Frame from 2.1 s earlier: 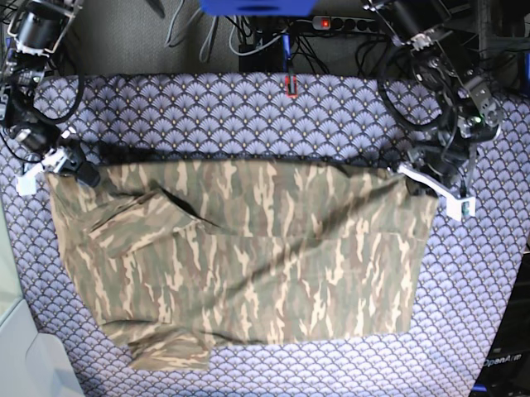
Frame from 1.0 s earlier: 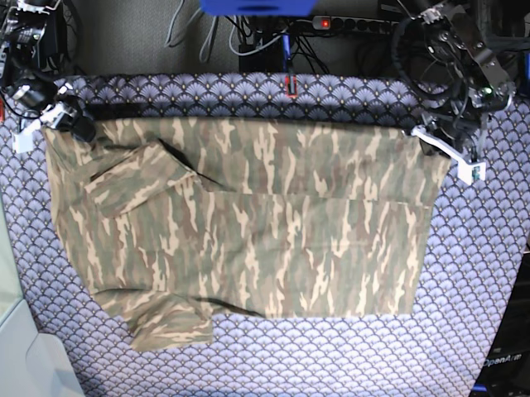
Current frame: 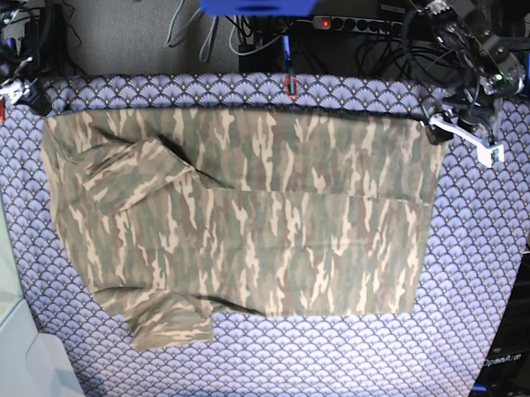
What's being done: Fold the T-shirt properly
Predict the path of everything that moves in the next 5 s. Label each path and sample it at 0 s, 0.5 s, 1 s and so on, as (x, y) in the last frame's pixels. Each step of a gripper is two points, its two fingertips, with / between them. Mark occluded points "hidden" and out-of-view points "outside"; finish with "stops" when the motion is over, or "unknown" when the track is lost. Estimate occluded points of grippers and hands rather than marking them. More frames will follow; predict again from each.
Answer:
left gripper: (51, 108)/(44, 115) (49, 195)/(43, 205) (68, 243)/(61, 257) (76, 257)/(69, 271) (96, 247)/(89, 263) (89, 253)/(82, 264) (87, 252)/(81, 263) (87, 252)/(81, 263) (87, 252)/(81, 263) (86, 254)/(81, 261) (83, 247)/(79, 251)
right gripper: (424, 112)/(434, 143) (441, 189)/(446, 222) (431, 236)/(428, 271) (403, 234)/(395, 268) (402, 226)/(395, 260) (419, 248)/(415, 285) (417, 256)/(418, 287) (395, 252)/(397, 288) (402, 242)/(408, 276) (407, 248)/(410, 264) (416, 264)/(419, 271)

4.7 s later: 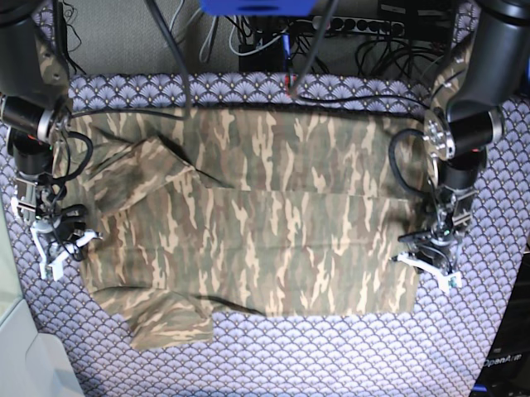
camouflage T-shirt: (238, 216) (239, 212) (240, 207) (240, 192) (236, 175) (231, 163) (230, 158) stops
left gripper: (85, 255)/(81, 260) (82, 242)/(78, 246) (74, 236)/(70, 241) (65, 214)/(61, 217) (51, 191)/(46, 194) (37, 161)/(32, 163) (39, 138)/(34, 140) (44, 127)/(29, 127) (21, 120)/(9, 118) (37, 161)/(31, 166) (90, 222)/(85, 236)
right gripper: (408, 251)/(411, 259) (421, 273)/(425, 280) (430, 263)/(434, 268) (441, 244)/(446, 250) (449, 229)/(454, 235) (450, 206)/(455, 212) (452, 184)/(457, 189) (446, 150)/(455, 169) (440, 132)/(451, 161) (433, 129)/(445, 159) (426, 126)/(436, 157)

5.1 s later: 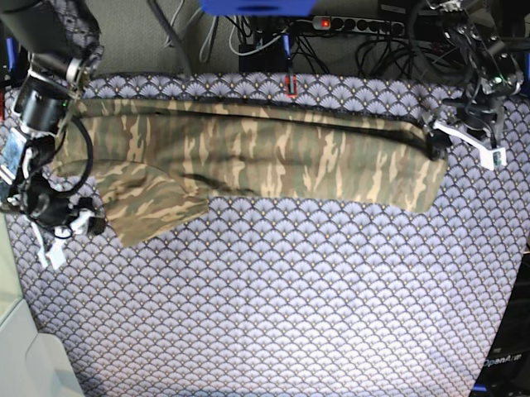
left gripper: (104, 221)/(99, 234) (123, 208)/(132, 240) (117, 203)/(126, 233) (124, 205)/(131, 232) (138, 220)/(133, 227) (123, 214)/(120, 224) (112, 196)/(116, 221) (110, 196)/(114, 219) (116, 208)/(113, 219) (107, 206)/(103, 213) (98, 184)/(93, 191)

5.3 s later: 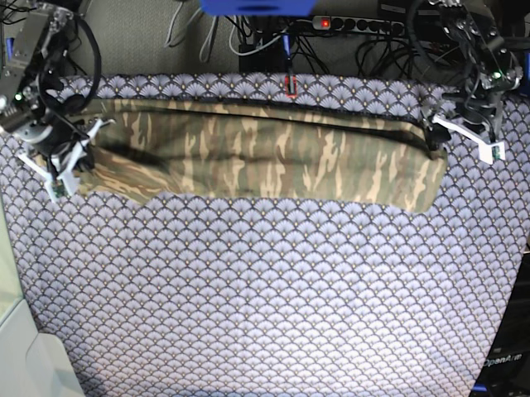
camouflage T-shirt: (236, 152) (237, 149) (237, 148) (237, 147) (237, 147) (237, 147) (237, 147) (235, 147) (219, 147) (203, 148) (187, 148)
left gripper: (93, 165)/(88, 170) (80, 150)/(75, 156) (86, 128)/(80, 132) (78, 123)/(72, 127) (87, 122)/(63, 123) (92, 123)/(58, 124) stops
right gripper: (425, 117)/(434, 148) (425, 115)/(434, 147) (425, 115)/(435, 146) (425, 115)/(435, 146) (426, 116)/(436, 147) (452, 164)/(456, 196) (413, 159)/(415, 192) (413, 161)/(417, 170) (349, 160)/(353, 168) (286, 159)/(289, 166) (222, 157)/(225, 165)

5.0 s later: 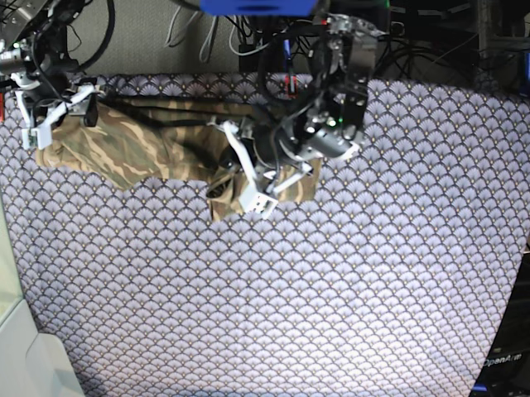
left gripper: (93, 125)/(58, 127) (80, 120)/(56, 130) (68, 114)/(53, 134) (59, 114)/(52, 135) (78, 126)/(71, 137) (78, 130)/(71, 139) (74, 134)/(69, 145) (70, 139)/(66, 151) (65, 140)/(61, 153) (61, 141)/(57, 154) (64, 144)/(60, 154)
right gripper: (222, 157)/(225, 165) (220, 145)/(221, 159) (217, 134)/(216, 154) (215, 124)/(213, 150) (215, 124)/(213, 150) (215, 124)/(213, 150) (215, 124)/(213, 150) (215, 125)/(213, 151) (215, 125)/(213, 151) (215, 125)/(213, 151) (230, 138)/(228, 161)

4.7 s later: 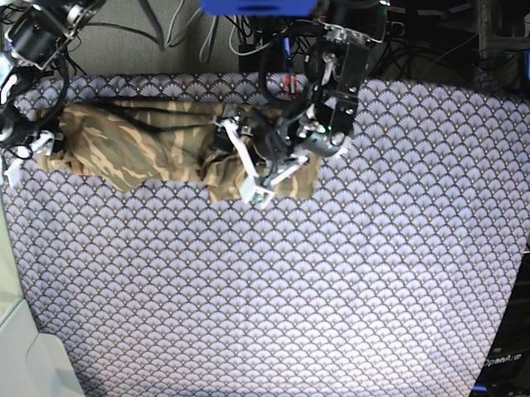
camouflage T-shirt: (185, 146) (186, 147) (187, 148) (194, 148) (221, 147) (227, 147) (228, 149) (236, 150) (246, 152) (251, 152) (251, 152)
left gripper: (64, 141)/(60, 153) (65, 146)/(61, 155) (66, 150)/(61, 158) (80, 154)/(75, 161) (146, 159)/(140, 165) (159, 167)/(153, 173) (158, 175)/(152, 182) (205, 175)/(200, 182) (264, 174)/(259, 181) (314, 173)/(296, 191) (289, 191)/(266, 216)
right gripper: (215, 125)/(213, 151) (240, 147)/(238, 169) (264, 169)/(264, 187) (293, 184)/(293, 198) (337, 173)/(339, 185) (346, 171)/(347, 183) (345, 171)/(347, 183) (347, 167)/(349, 178) (349, 162)/(351, 173) stops

